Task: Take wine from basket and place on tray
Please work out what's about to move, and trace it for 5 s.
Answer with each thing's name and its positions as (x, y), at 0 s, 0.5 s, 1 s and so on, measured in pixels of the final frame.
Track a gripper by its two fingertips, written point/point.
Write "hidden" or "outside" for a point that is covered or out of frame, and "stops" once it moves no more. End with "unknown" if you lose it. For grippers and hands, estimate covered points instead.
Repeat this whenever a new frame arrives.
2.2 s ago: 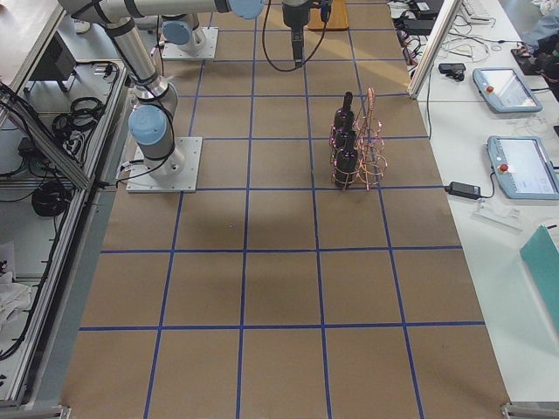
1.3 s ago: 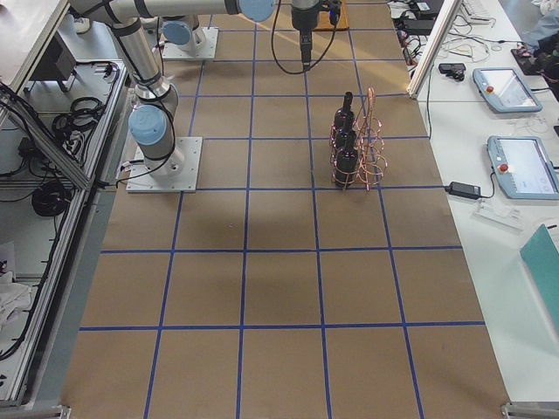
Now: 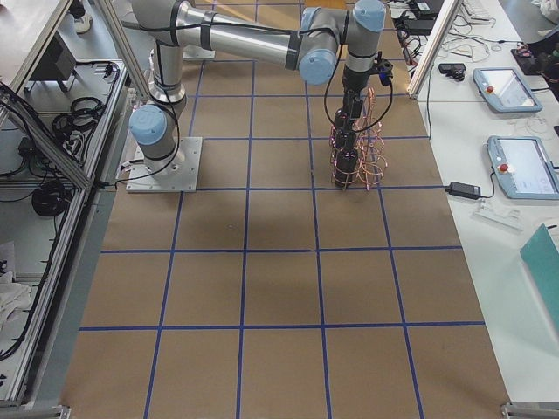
dark wine bottle: (345, 144) (345, 144) (345, 144) (341, 138) (334, 124) (326, 111) (314, 99) (301, 87) (288, 75) stops
robot's right gripper: (346, 103)/(350, 122) (348, 108)/(352, 127) (347, 115)/(349, 127) (350, 115)/(351, 122) (351, 92)/(352, 99) (331, 78)/(332, 85) (304, 74)/(303, 81) (299, 55)/(298, 61) (288, 48)/(287, 53) stops

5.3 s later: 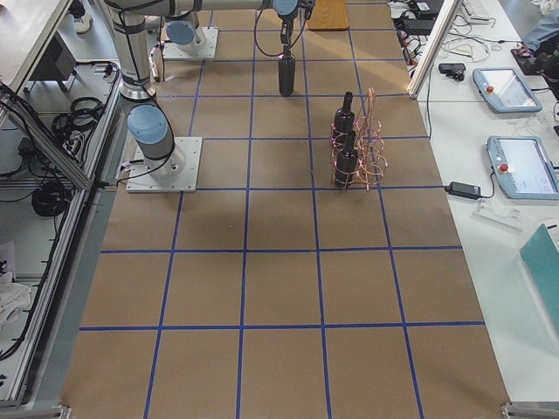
robot's left gripper: outside outside outside outside outside outside outside/(294, 10) (294, 23)/(293, 36) (291, 37)/(290, 49) (289, 42)/(288, 52) (288, 45)/(287, 50)
robot's right gripper: (288, 45)/(286, 50) (288, 45)/(287, 50) (289, 45)/(288, 50) (291, 38)/(287, 50) (295, 27)/(292, 42) (299, 36)/(300, 52) (294, 48)/(297, 65) (300, 49)/(303, 66) (304, 45)/(305, 63) stops

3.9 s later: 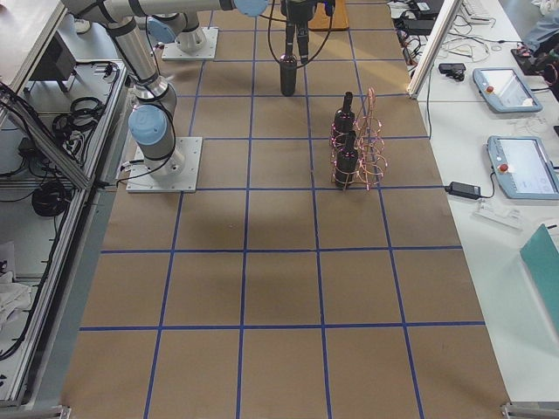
dark wine bottle: (288, 71) (288, 71) (288, 70) (298, 58) (307, 42) (316, 18) (319, 10) (323, 4) stops
robot's left gripper: (292, 36)/(291, 49) (289, 41)/(288, 52) (288, 45)/(287, 50) (291, 40)/(291, 45) (310, 11)/(310, 16) outside outside outside outside outside outside

